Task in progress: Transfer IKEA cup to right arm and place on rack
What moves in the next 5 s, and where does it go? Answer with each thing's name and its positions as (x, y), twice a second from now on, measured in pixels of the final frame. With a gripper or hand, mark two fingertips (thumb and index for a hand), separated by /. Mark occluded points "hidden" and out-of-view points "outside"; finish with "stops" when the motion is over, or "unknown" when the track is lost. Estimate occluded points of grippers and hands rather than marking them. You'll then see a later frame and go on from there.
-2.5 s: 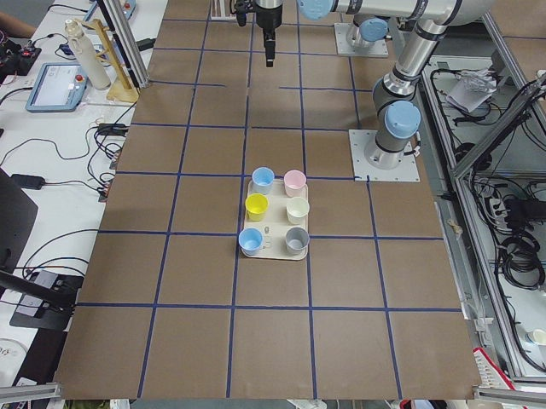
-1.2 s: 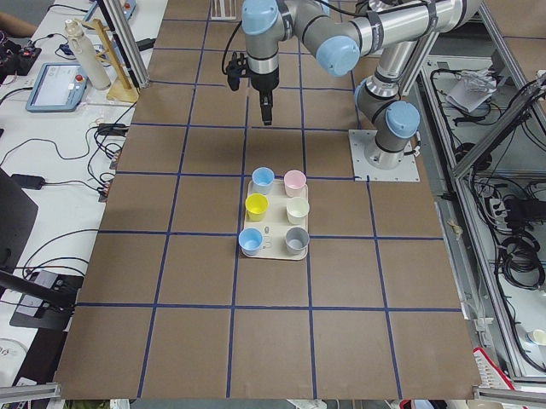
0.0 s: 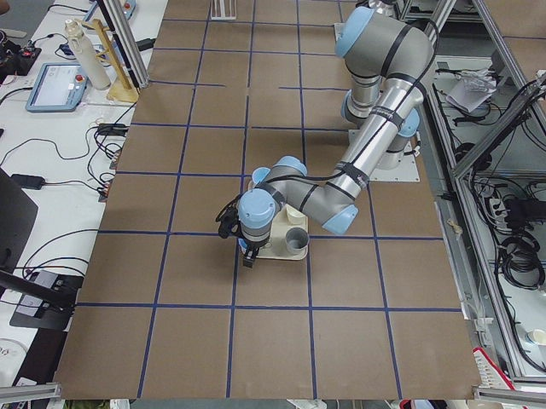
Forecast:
light blue cup: (251, 242) (252, 243) (253, 243) (253, 244) (256, 239) (254, 183) (250, 118) (252, 62) (262, 21) (270, 4) hidden
person's hand: outside outside outside (36, 28)/(40, 21) (30, 19)/(32, 12) outside outside outside outside outside outside
robot's left gripper: (252, 260)/(261, 234) (250, 267)/(258, 241) (249, 268)/(255, 244) (251, 260)/(253, 253) (254, 251)/(254, 250) (249, 225)/(249, 223) (242, 141)/(242, 140) (252, 68)/(252, 67) (266, 29)/(266, 27) (273, 6)/(273, 5) (273, 1)/(272, 0)

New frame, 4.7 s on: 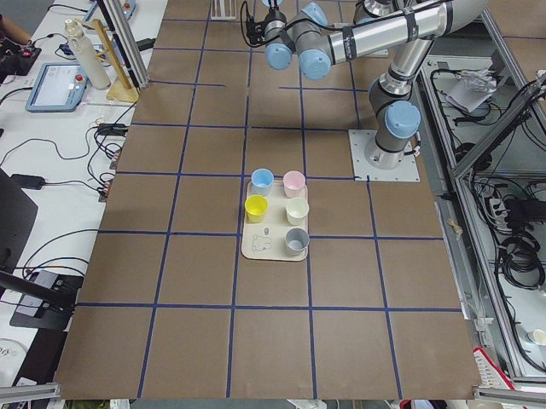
robot's left gripper: (273, 2)/(273, 1) (273, 1)/outside outside outside outside outside outside (279, 0)/outside (279, 6)/outside (280, 17)/outside (273, 53)/(268, 27)

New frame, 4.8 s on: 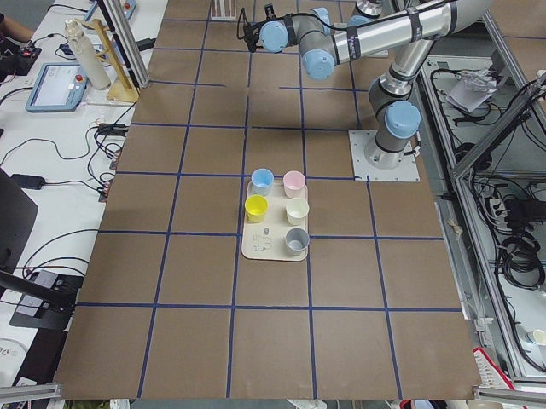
robot's left gripper: (276, 40)/(271, 14) (263, 69)/(261, 45) (255, 68)/(255, 48) (256, 62)/(256, 45) (254, 64)/(255, 47) (253, 66)/(254, 49) (252, 66)/(253, 49) (255, 66)/(256, 49) stops

